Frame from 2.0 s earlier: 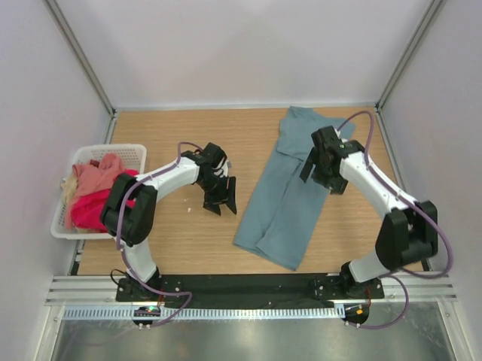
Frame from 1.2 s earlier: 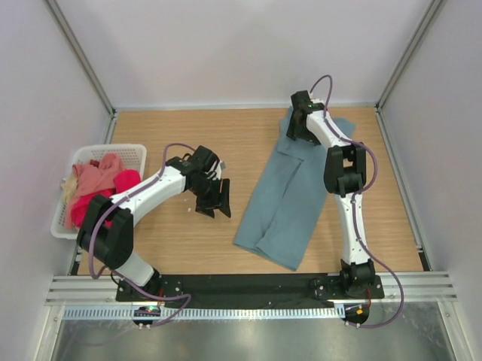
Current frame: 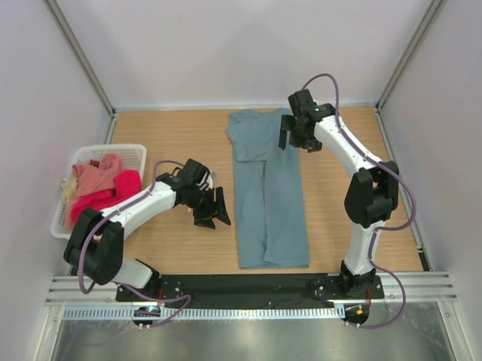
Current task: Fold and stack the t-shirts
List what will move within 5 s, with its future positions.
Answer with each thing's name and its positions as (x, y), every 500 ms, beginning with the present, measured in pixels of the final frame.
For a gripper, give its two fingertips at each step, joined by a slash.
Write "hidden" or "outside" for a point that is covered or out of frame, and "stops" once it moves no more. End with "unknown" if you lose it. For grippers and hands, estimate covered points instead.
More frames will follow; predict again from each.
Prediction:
blue-grey t-shirt: (268, 188) (268, 188) (264, 183) (255, 175) (255, 175) (255, 175) (255, 175) (255, 176) (255, 178) (255, 181) (255, 183)
robot's left gripper: (216, 227)/(230, 223) (213, 224)/(227, 219) (214, 223)/(228, 218) (208, 220)/(223, 217) (208, 234)/(220, 231) (210, 240)/(220, 236) (212, 243)/(221, 240) (214, 243)/(220, 241) (215, 246)/(215, 246) (214, 249)/(214, 249) (212, 250)/(212, 250)
robot's right gripper: (284, 149)/(307, 151) (257, 185)/(279, 184) (244, 171)/(265, 172) (253, 177)/(276, 178) (279, 230)/(295, 233) (274, 236)/(287, 239) (274, 242)/(286, 244) (276, 243)/(284, 245) (285, 251)/(285, 251) (281, 254)/(281, 254) (284, 256)/(284, 256)

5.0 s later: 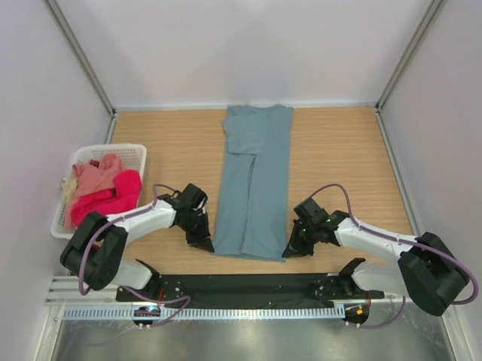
blue-grey t-shirt: (255, 183) (256, 174) (257, 158) (257, 154) (258, 152) stops
robot's left gripper: (212, 250)/(212, 250) (219, 225)/(219, 225) (225, 169)/(225, 169) (227, 160)/(227, 160) (228, 156)/(228, 156) (231, 153)/(231, 152) (202, 153)/(218, 148) (195, 186)/(208, 182) (194, 186)/(207, 183) (196, 186)/(210, 182) (235, 174)/(240, 171)
robot's right gripper: (285, 256)/(285, 256) (289, 230)/(289, 230) (289, 177)/(289, 177) (289, 163)/(289, 163) (287, 161)/(287, 161) (288, 158)/(288, 158) (287, 149)/(302, 154) (247, 159)/(262, 159) (254, 158)/(269, 158) (255, 135)/(272, 136) (276, 155)/(277, 155)

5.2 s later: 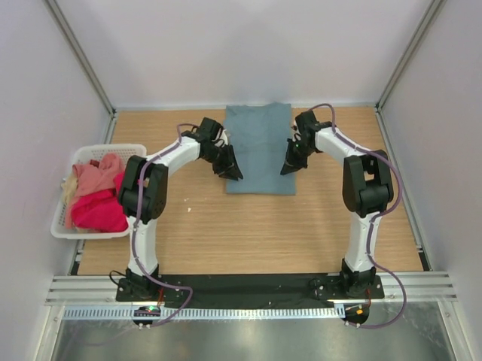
blue-grey t-shirt: (260, 150) (257, 169) (252, 188) (252, 189) (252, 189) (252, 189) (254, 189) (257, 190) stops
robot's left gripper: (239, 179)/(242, 177) (233, 199)/(237, 197) (215, 236)/(226, 233) (214, 192)/(226, 189) (211, 199)/(223, 196) (211, 200)/(222, 197) (208, 200)/(219, 197) (216, 194)/(225, 191) (206, 205)/(221, 201) (211, 225)/(227, 222) (212, 230)/(226, 226)
robot's right gripper: (282, 173)/(282, 173) (283, 190)/(283, 190) (289, 233)/(292, 234) (277, 193)/(288, 195) (281, 191)/(286, 191) (281, 191)/(281, 191) (287, 190)/(287, 190) (290, 193)/(292, 193) (285, 206)/(304, 208) (282, 235)/(297, 240) (281, 236)/(294, 241)

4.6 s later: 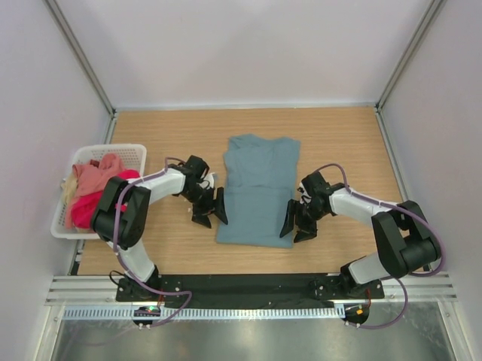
blue-grey t-shirt: (259, 191) (259, 191) (259, 191) (259, 191) (259, 191) (259, 191) (257, 193) (256, 192) (256, 180) (258, 173) (262, 168)
robot's left gripper: (212, 226)/(227, 222) (213, 233)/(228, 228) (214, 241)/(226, 236) (216, 242)/(224, 238) (218, 241)/(222, 239) (219, 239)/(219, 239) (217, 242)/(217, 242) (216, 222)/(216, 222) (225, 170)/(225, 170) (232, 147)/(232, 147) (231, 139)/(242, 135)
robot's right gripper: (281, 236)/(294, 241) (280, 237)/(293, 242) (282, 242)/(296, 247) (280, 243)/(292, 250) (281, 243)/(292, 249) (288, 246)/(288, 246) (289, 253)/(289, 253) (291, 234)/(291, 234) (291, 186)/(291, 186) (290, 162)/(290, 162) (294, 151)/(300, 154)

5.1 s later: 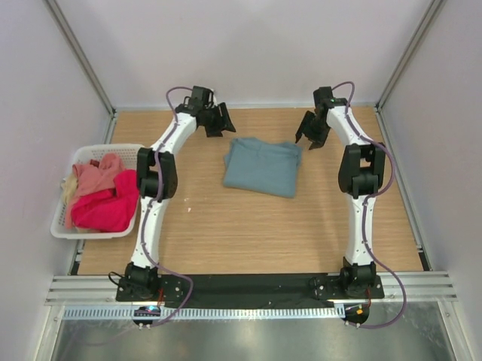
blue-grey t-shirt: (263, 167) (262, 170) (257, 183) (253, 208) (253, 208) (253, 208) (253, 208) (253, 206) (253, 203) (251, 198) (251, 198)
robot's left gripper: (224, 135)/(236, 131) (239, 148)/(246, 146) (235, 180)/(241, 178) (221, 211)/(233, 210) (212, 185)/(224, 184) (219, 179)/(230, 178) (221, 182)/(231, 180) (224, 184)/(227, 184) (220, 178)/(221, 178) (214, 180)/(216, 180) (211, 167)/(218, 165)
robot's right gripper: (296, 143)/(308, 149) (276, 156)/(292, 158) (269, 181)/(284, 181) (275, 208)/(293, 209) (279, 184)/(293, 185) (278, 181)/(289, 182) (278, 183)/(288, 185) (282, 188)/(284, 188) (283, 174)/(283, 174) (275, 172)/(277, 172) (277, 161)/(288, 163)

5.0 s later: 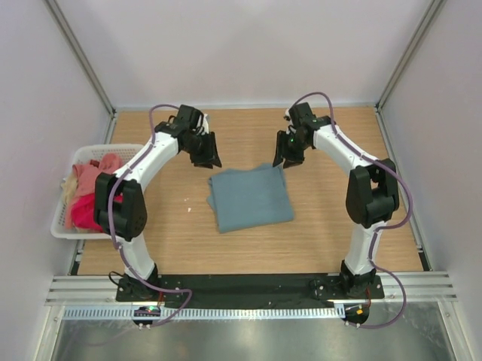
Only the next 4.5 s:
blue-grey t-shirt: (251, 198) (251, 197) (250, 187) (250, 187) (251, 188) (269, 176) (317, 144) (334, 134) (344, 127) (347, 126)
robot's left gripper: (214, 167)/(221, 166) (225, 183)/(229, 182) (211, 163)/(222, 159) (200, 190)/(211, 187) (199, 192)/(211, 188) (200, 195)/(211, 192) (203, 198)/(213, 195) (204, 201)/(214, 198) (210, 205)/(220, 203) (210, 205)/(221, 202)
robot's right gripper: (274, 166)/(283, 167) (270, 177)/(270, 177) (269, 156)/(288, 158) (267, 167)/(284, 167) (266, 174)/(267, 174) (291, 156)/(292, 156) (343, 119)/(344, 119) (355, 112)/(356, 112) (367, 111)/(368, 111) (366, 113)/(368, 113)

